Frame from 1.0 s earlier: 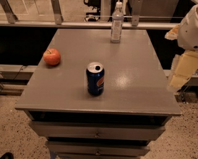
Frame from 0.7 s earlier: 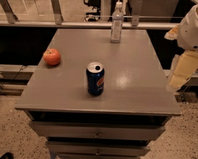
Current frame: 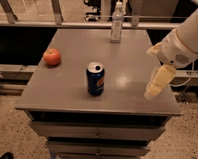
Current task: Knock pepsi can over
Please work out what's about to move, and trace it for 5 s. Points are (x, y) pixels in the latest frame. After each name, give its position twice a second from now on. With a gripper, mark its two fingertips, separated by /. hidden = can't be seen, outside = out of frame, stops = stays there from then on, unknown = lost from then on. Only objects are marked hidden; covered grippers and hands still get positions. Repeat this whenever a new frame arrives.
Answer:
blue Pepsi can: (95, 79) (95, 79) (95, 79) (95, 79) (95, 78) (95, 75) (98, 68) (106, 55) (115, 50) (121, 64) (126, 75)
robot gripper with yellow fingers: (148, 97)/(147, 52) (130, 97)/(130, 58) (115, 95)/(116, 60) (104, 93)/(107, 60) (97, 90)/(100, 65) (94, 85)/(96, 68) (97, 77)/(99, 64) (106, 64)/(107, 51) (118, 60)/(115, 48) (127, 72)/(120, 59) (134, 81)/(127, 68)

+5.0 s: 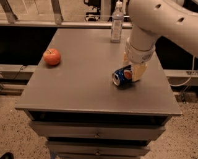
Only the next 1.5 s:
blue Pepsi can: (126, 75) (128, 75) (130, 76) (130, 76)
robot gripper with yellow fingers: (134, 81)/(127, 68) (138, 82)/(126, 65) (147, 88)/(121, 55) (155, 85)/(129, 53)

